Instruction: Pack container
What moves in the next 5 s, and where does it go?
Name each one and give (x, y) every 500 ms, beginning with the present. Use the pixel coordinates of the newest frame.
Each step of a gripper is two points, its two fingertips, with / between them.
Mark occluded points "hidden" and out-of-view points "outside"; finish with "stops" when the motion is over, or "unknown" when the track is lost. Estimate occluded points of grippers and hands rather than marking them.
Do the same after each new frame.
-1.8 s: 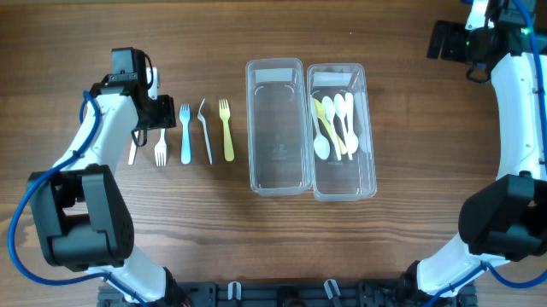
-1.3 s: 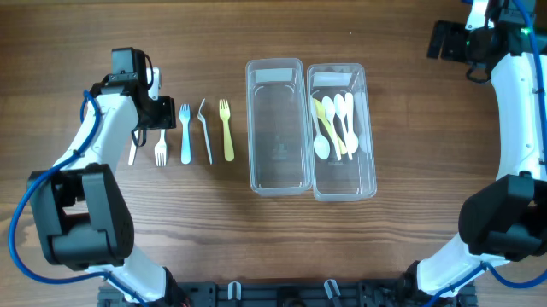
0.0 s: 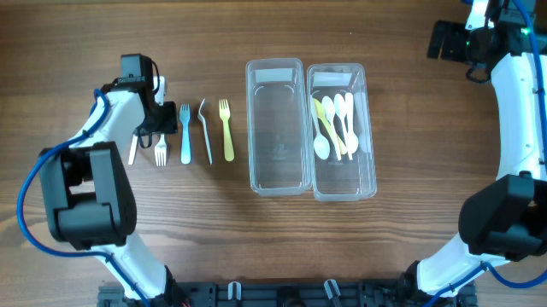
white plastic fork: (162, 135) (162, 135) (151, 105) (190, 43) (277, 90) (276, 104) (275, 114) stops
robot's left gripper: (155, 128)/(174, 126) (165, 131)/(168, 130) (153, 102)/(153, 102) (195, 41)/(195, 41) (277, 85)/(278, 84) (263, 86)/(290, 81) (188, 65)/(210, 55) (185, 98)/(204, 90) (197, 118)/(213, 114) (199, 115)/(214, 110) (206, 121)/(207, 121)

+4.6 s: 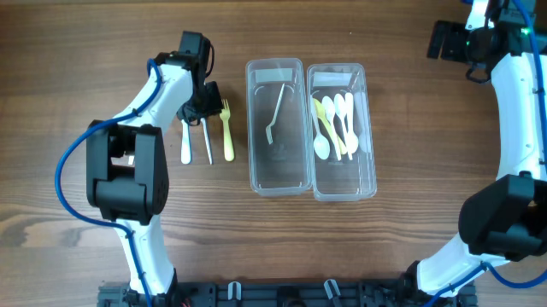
bluish-white plastic fork: (205, 130) (205, 130) (208, 79) (252, 67) (278, 88) (285, 125) (286, 133) stops
robot's left gripper: (199, 117)/(214, 113) (206, 121)/(206, 121) (205, 73)/(206, 73) (258, 46)/(259, 46) (287, 78)/(288, 78) (273, 75)/(291, 73) (199, 68)/(216, 62) (208, 112)/(224, 107) (212, 119)/(225, 115) (213, 120)/(230, 115) (217, 126)/(233, 123)

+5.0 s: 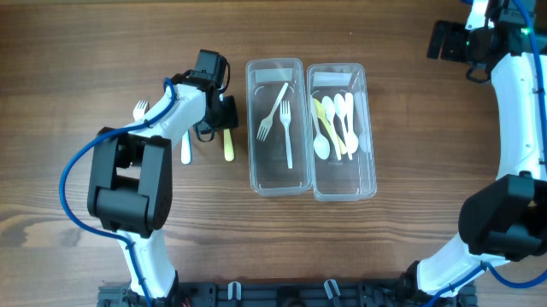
bluish-white plastic fork: (286, 133) (286, 133) (286, 133) (286, 133) (287, 129) (288, 119) (289, 111) stops
yellow plastic fork: (227, 130) (225, 130) (246, 118) (268, 105) (279, 104) (277, 121) (275, 134) stops
light blue plastic fork: (185, 134) (185, 134) hidden hidden hidden hidden (185, 134) (185, 134) (183, 133) (186, 130) (186, 97)
robot's left gripper: (217, 126)/(233, 123) (224, 124)/(225, 124) (204, 56)/(205, 55) (255, 70)/(256, 70) (271, 91)/(294, 89) (205, 80)/(235, 71) (166, 109)/(191, 99) (174, 133)/(196, 125) (180, 126)/(187, 124) (183, 124)/(186, 123) (183, 80)/(184, 79)

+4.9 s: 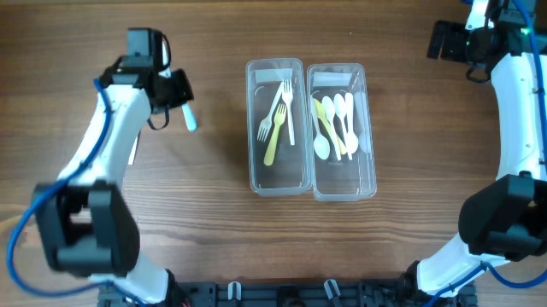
light blue plastic fork: (183, 98) (199, 95) (205, 94) (205, 94) (206, 97) (211, 111) (216, 126) (218, 131) stops
robot's left gripper: (180, 92)/(183, 91) (182, 79)/(191, 77) (189, 84)/(210, 80) (200, 87)/(219, 87) (202, 87)/(205, 87) (201, 100)/(202, 100) (200, 132)/(200, 132) (192, 113)/(209, 112) (215, 107)/(234, 115) (212, 113)/(232, 125) (211, 126)/(229, 139)

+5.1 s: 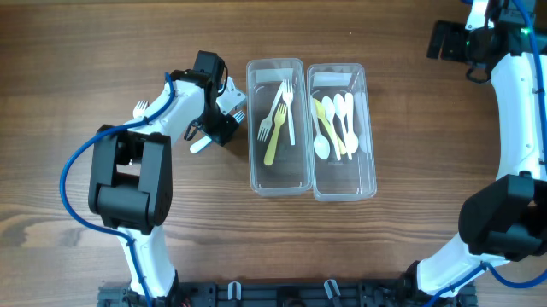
light blue plastic fork: (218, 131) (216, 131) (205, 129) (206, 84) (257, 97) (282, 122) (292, 140) stops
robot's left gripper: (211, 126)/(229, 139) (217, 131)/(219, 133) (205, 128)/(206, 128) (210, 82)/(211, 82) (263, 96)/(264, 96) (277, 111)/(284, 111) (261, 87)/(279, 86) (161, 64)/(180, 57) (112, 105)/(138, 97) (127, 129)/(149, 122) (131, 128)/(152, 121)

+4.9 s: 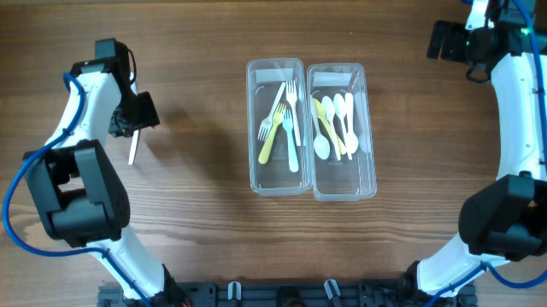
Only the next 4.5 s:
white plastic fork: (137, 131) (137, 131) (139, 131) (141, 131) (145, 130) (150, 129) (189, 108) (234, 85) (263, 114) (269, 141)
robot's left gripper: (131, 132)/(153, 125) (131, 120)/(152, 115) (139, 131)/(161, 127) (140, 128)/(161, 124) (149, 126)/(154, 125) (151, 125)/(151, 125) (158, 79)/(158, 79) (235, 81)/(236, 81) (272, 95)/(273, 95) (267, 100)/(289, 101)

